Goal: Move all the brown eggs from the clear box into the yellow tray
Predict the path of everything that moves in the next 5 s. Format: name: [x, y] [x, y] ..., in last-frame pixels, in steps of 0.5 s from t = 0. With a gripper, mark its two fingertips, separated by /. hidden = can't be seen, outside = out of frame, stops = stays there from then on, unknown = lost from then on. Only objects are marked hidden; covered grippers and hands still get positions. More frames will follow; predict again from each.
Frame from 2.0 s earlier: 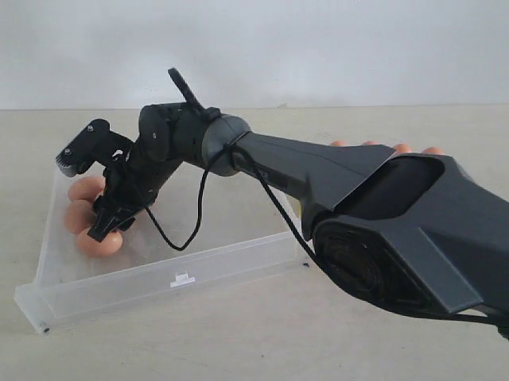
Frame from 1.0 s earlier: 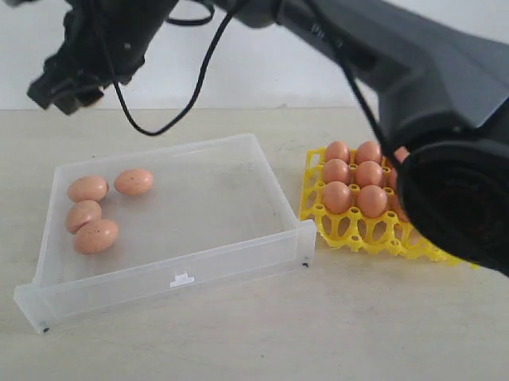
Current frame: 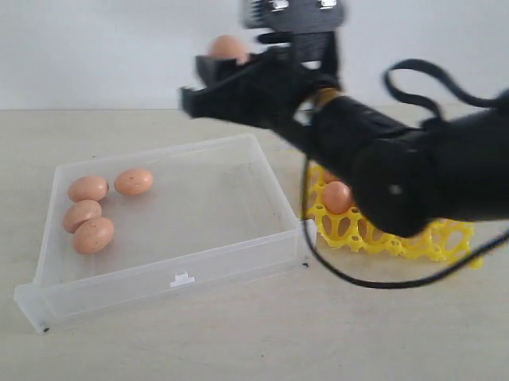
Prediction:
brown egg: [229, 57] [401, 127] [455, 187] [445, 202] [444, 206] [444, 206] [444, 206] [444, 206] hidden hidden hidden
robot's right gripper: [205, 64]/[248, 60] [454, 125]/[489, 127] [427, 202]/[451, 197] [431, 203]/[456, 199] [427, 193]/[458, 190] [421, 109]/[431, 110] [137, 109]/[138, 109] [93, 236]/[93, 236] [87, 248]/[74, 204] [93, 258]/[84, 214] [86, 253]/[90, 218]

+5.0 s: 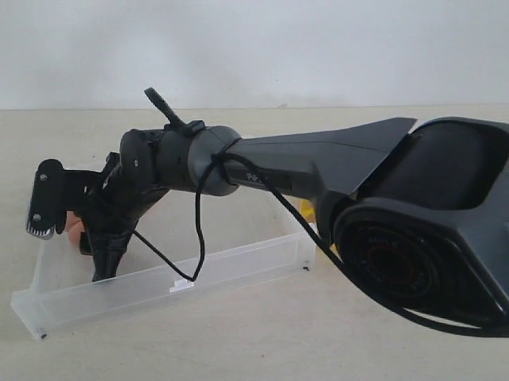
brown egg: [87, 233] [192, 211] [304, 188] [329, 194] [326, 211] [331, 220] [333, 221] [333, 221] [333, 221] [333, 221] hidden
robot's right gripper: [86, 253]/[90, 218] [51, 131]/[78, 100] [286, 91]/[325, 85] [309, 202]/[330, 187] [316, 219]/[334, 202] [316, 215]/[336, 196] [273, 94]/[277, 93] [172, 154]/[172, 154] [131, 191]/[132, 185] [117, 196]/[123, 158] [124, 209]/[130, 172]

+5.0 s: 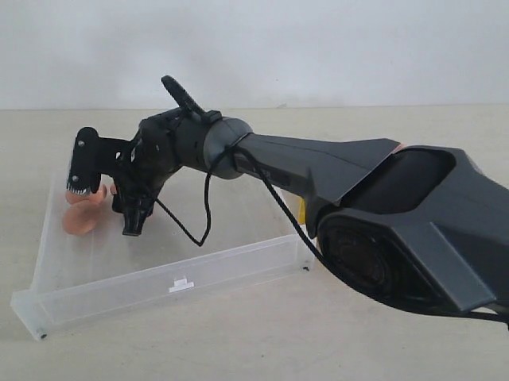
brown egg: [130, 186] hidden [208, 121] hidden [463, 43] hidden hidden [445, 49] [372, 193] [370, 202] [368, 207]
robot's right gripper: [124, 209]/[130, 172] [124, 200]/[138, 173] [205, 131]/[229, 105] [338, 118]/[377, 99] [462, 69]/[498, 80] [371, 22]/outside outside [437, 38]/[452, 49] [365, 192]/[385, 183] [361, 205]/[381, 194] [359, 212]/[377, 199]

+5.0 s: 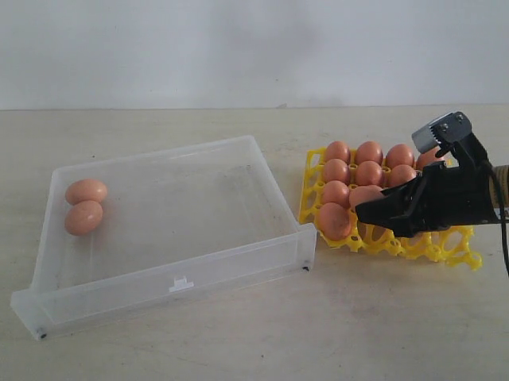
brown egg: [368, 207] [371, 225] [374, 226] [375, 226] [375, 226] [375, 226] [375, 226] hidden hidden hidden [375, 226]
brown egg: [84, 217] [84, 217] [84, 217] [84, 217] [84, 217] [84, 217] [84, 217] [84, 217] [80, 216] [110, 191] [221, 128]
robot's right gripper: [359, 212]/[377, 199] [357, 210]/[379, 196] [347, 187]/[364, 179] [176, 77]/[176, 77] [191, 184]/[191, 184] [158, 228]/[158, 228] [117, 200]/[117, 200] [104, 223]/[96, 186] [83, 235]/[75, 197] [56, 209]/[69, 177] [183, 145]/[209, 125]

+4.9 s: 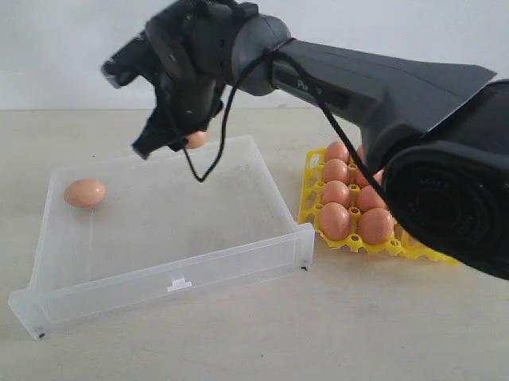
brown egg: [190, 137] [345, 92] [440, 109] [422, 198] [402, 219] [410, 232] [410, 232] hidden hidden hidden hidden
robot's right gripper: [172, 145]/[197, 122] [211, 105]/[244, 100] [455, 98]/[476, 107] [401, 208]/[420, 205] [391, 218]/[413, 213] [392, 205]/[419, 202] [228, 66]/[228, 66] [110, 175]/[110, 174] [88, 209]/[88, 192] [87, 207]/[90, 170] [79, 209]/[87, 180]

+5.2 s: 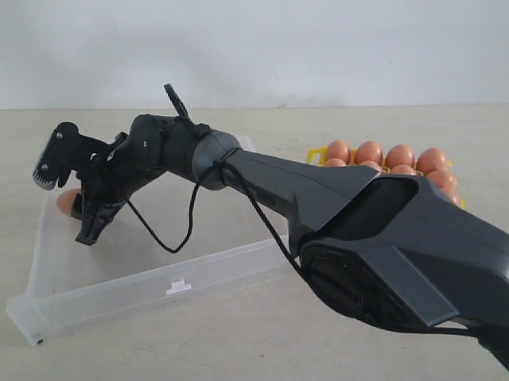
brown egg: [77, 202] [76, 204] [74, 206] [74, 208] hidden hidden [292, 113] [437, 205] [452, 212] [449, 224] [451, 237]
robot's right gripper: [78, 219]/[89, 191] [79, 229]/[88, 202] [68, 223]/[76, 183] [66, 231]/[80, 197] [51, 209]/[74, 183] [91, 113]/[124, 97] [274, 116]/[302, 114] [450, 210]/[484, 213] [431, 207]/[462, 205] [432, 223]/[462, 221] [431, 215]/[478, 218]

